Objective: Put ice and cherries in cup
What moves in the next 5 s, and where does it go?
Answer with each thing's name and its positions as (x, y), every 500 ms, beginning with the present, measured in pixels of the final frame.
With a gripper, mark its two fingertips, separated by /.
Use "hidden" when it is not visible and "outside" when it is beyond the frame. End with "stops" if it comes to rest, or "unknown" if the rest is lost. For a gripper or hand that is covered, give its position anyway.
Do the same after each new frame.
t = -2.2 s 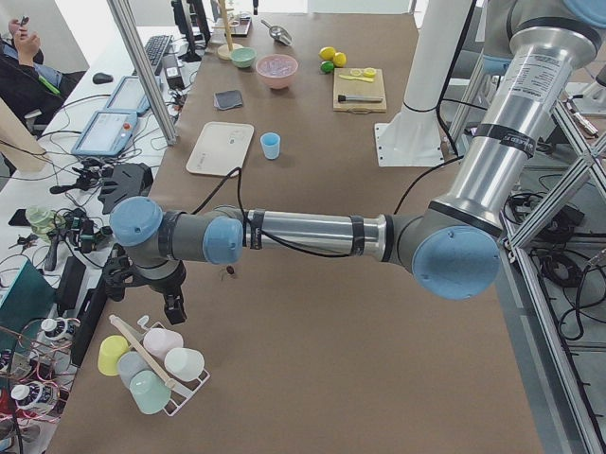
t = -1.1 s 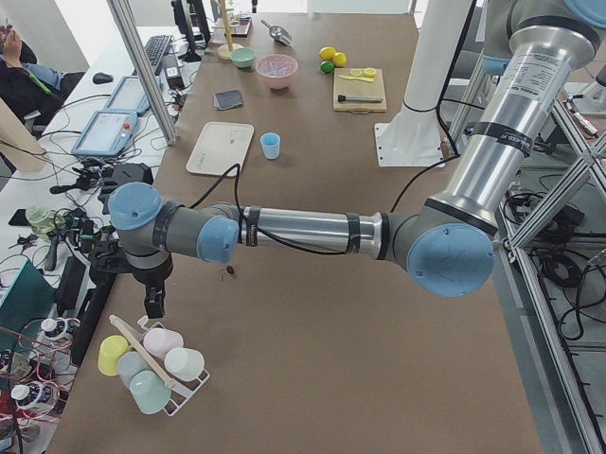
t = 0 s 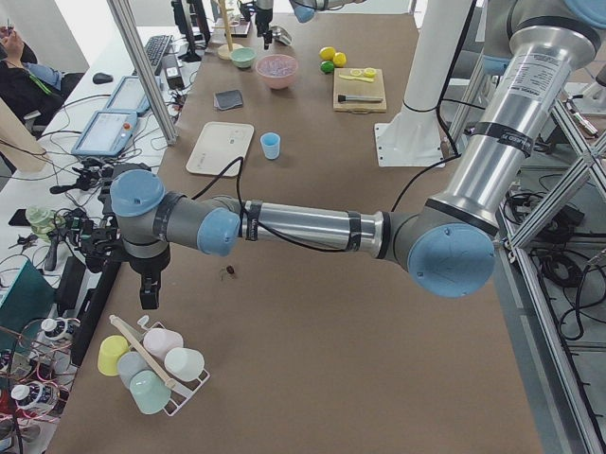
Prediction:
clear ice cube: (282, 70) (282, 70) (282, 70) (282, 70) (282, 70) (282, 70) (277, 66) (269, 62) (256, 62) (248, 69) (251, 97)
robot's right gripper: (263, 50)/(256, 39) (274, 66)/(266, 53) (279, 68)/(271, 55) (280, 71)/(273, 59) (282, 73)/(276, 63) (281, 72)/(277, 66) (277, 67)/(275, 64) (265, 59)/(263, 55) (249, 54)/(247, 50) (244, 71)/(242, 68) (248, 102)/(246, 99)

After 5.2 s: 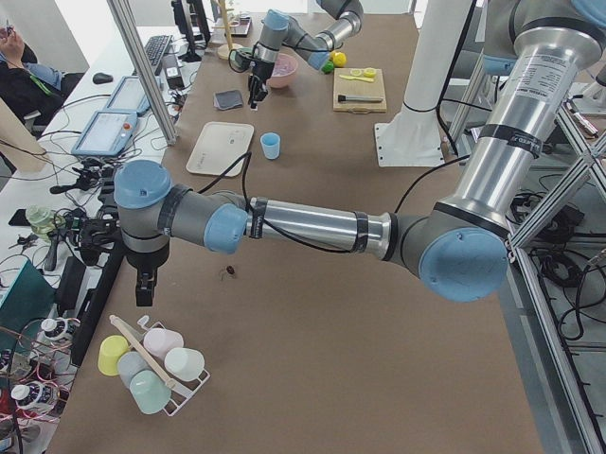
clear ice cube: (253, 109) (259, 124) (266, 134) hidden hidden hidden hidden hidden hidden hidden hidden
robot's right gripper: (248, 111)/(246, 108) (253, 125)/(251, 122) (260, 138)/(258, 135) (264, 139)/(256, 130) (252, 107)/(244, 98) (250, 62)/(243, 53) (255, 55)/(249, 43) (263, 66)/(256, 51) (267, 69)/(260, 55) (268, 72)/(262, 58) (267, 72)/(263, 64)

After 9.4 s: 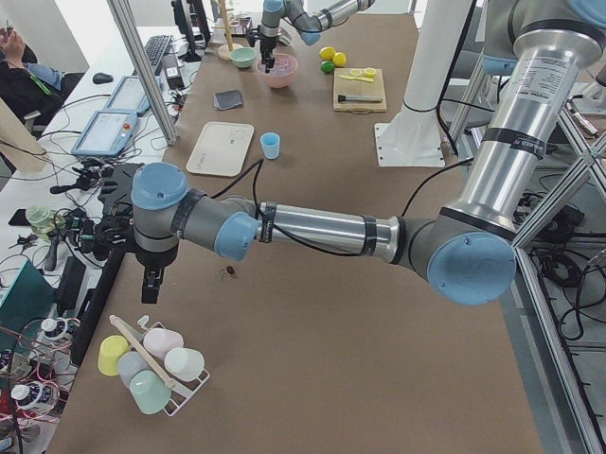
clear ice cube: (267, 71) (267, 71) (267, 71) (266, 71) (266, 70) (265, 69) (260, 67) (248, 70) (236, 73) (243, 95) (256, 122)
robot's right gripper: (264, 74)/(260, 65) (263, 74)/(260, 66) (263, 74)/(260, 66) (263, 73)/(260, 67) (263, 72)/(261, 68) (262, 71)/(261, 68) (260, 64)/(259, 61) (249, 53)/(248, 50) (233, 69)/(231, 66) (234, 102)/(232, 99) (254, 127)/(251, 124)

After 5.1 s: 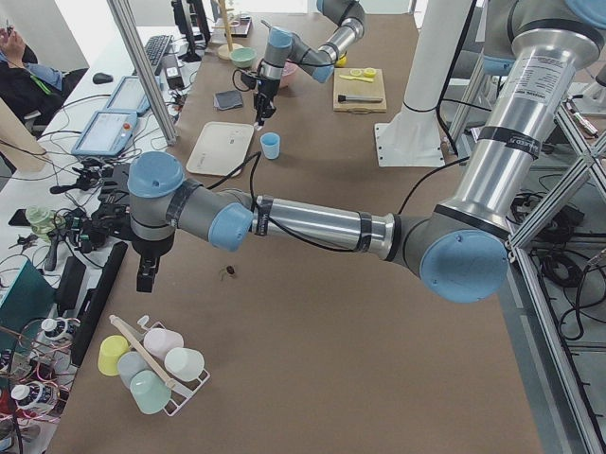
robot's left gripper: (147, 288)/(155, 253) (146, 287)/(155, 253) (148, 289)/(157, 254) (148, 287)/(157, 252) (147, 283)/(156, 249) (146, 281)/(156, 247) stops
robot's right gripper: (256, 129)/(254, 126) (265, 137)/(263, 134) (263, 131)/(254, 122) (247, 95)/(240, 85) (255, 60)/(252, 49) (267, 59)/(265, 47) (274, 66)/(273, 53) (277, 71)/(276, 59) (278, 73)/(277, 64) (277, 78)/(277, 69) (274, 77)/(274, 73)

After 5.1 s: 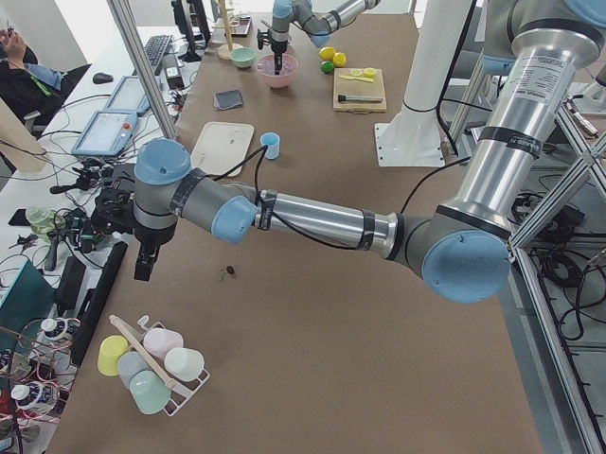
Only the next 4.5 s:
clear ice cube: (276, 73) (262, 67) (248, 60) (238, 64) (241, 96) (256, 122) hidden hidden hidden hidden
robot's left gripper: (144, 277)/(155, 243) (144, 278)/(155, 244) (144, 277)/(155, 243) (148, 276)/(158, 243) (151, 280)/(161, 246) (152, 284)/(162, 250) (152, 284)/(162, 250) (152, 284)/(160, 250) (150, 270)/(153, 236) (150, 258)/(163, 228)
robot's right gripper: (273, 75)/(273, 72) (269, 60)/(269, 57) (251, 52)/(251, 49) (234, 67)/(233, 64) (241, 102)/(239, 99) (255, 129)/(252, 126) (265, 139)/(263, 136) (264, 136)/(259, 130) (252, 116)/(243, 105) (235, 77)/(229, 67)

